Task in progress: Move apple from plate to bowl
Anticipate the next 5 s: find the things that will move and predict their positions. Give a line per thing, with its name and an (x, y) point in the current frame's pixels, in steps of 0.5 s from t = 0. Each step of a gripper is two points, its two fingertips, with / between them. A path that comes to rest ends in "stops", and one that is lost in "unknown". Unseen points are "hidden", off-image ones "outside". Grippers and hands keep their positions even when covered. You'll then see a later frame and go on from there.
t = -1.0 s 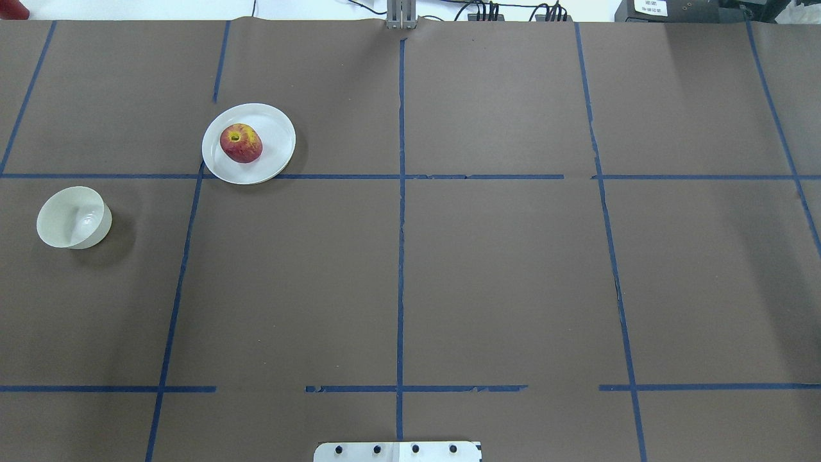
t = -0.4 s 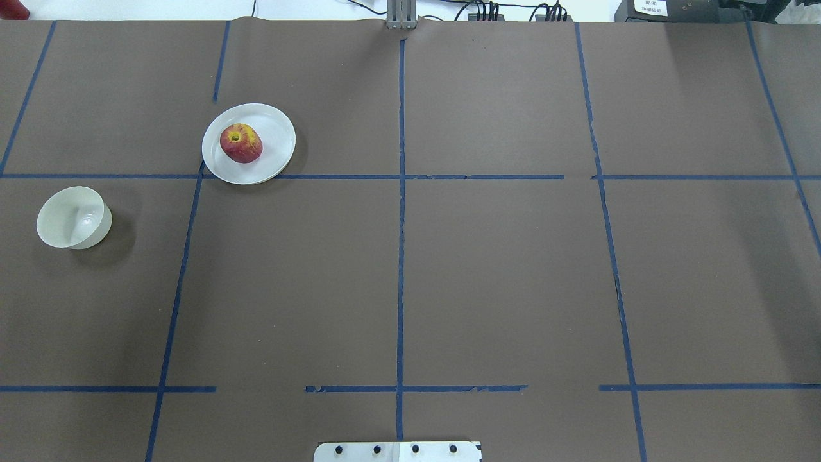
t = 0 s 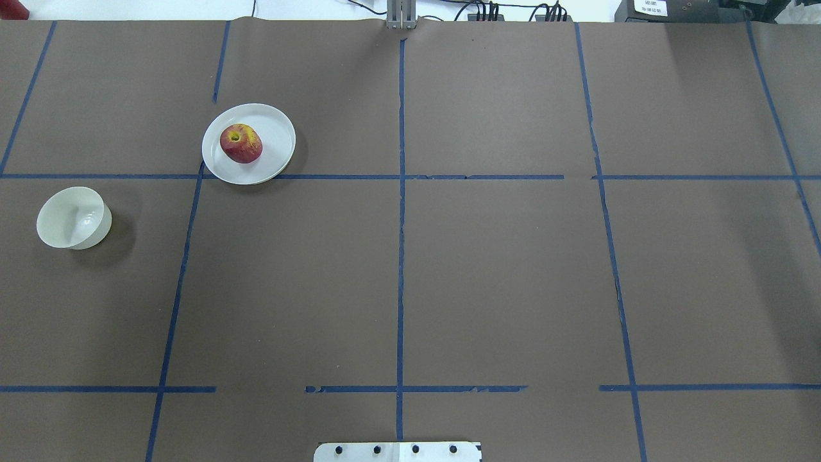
red apple: (241, 142) (241, 142) (241, 142) (241, 142) (241, 142) (241, 142) (241, 142) (241, 142) (214, 145) (151, 153) (94, 181)
robot's left gripper: outside (52, 140)/(106, 143) (169, 137)/(220, 134) (194, 129)/(240, 126) (201, 135)/(245, 131) (211, 139)/(254, 135) (216, 143)/(259, 140) (222, 149)/(263, 146) (211, 131)/(243, 128) (155, 137)/(189, 133) (75, 184)/(112, 182)

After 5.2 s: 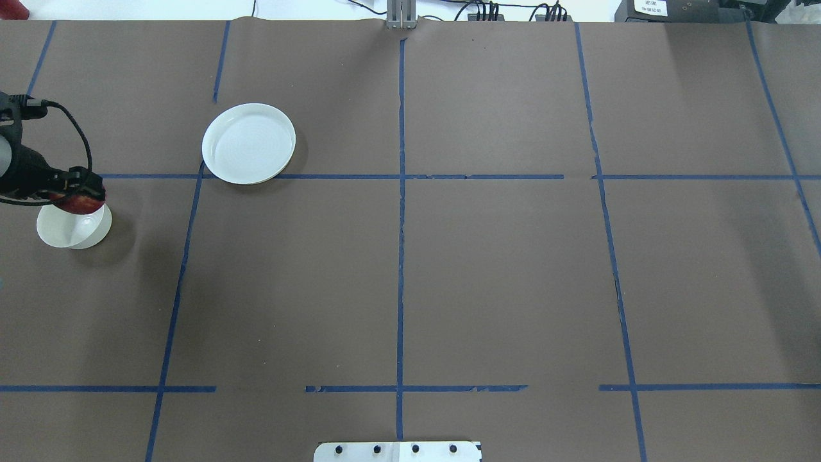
red apple: (78, 196) (66, 213) (65, 219) (74, 219) stops
robot's left gripper: (62, 200)/(99, 197) (49, 219)/(86, 218) (49, 222)/(85, 221) (42, 219)/(91, 218) (27, 185)/(78, 191) outside/(7, 160) outside outside outside stops

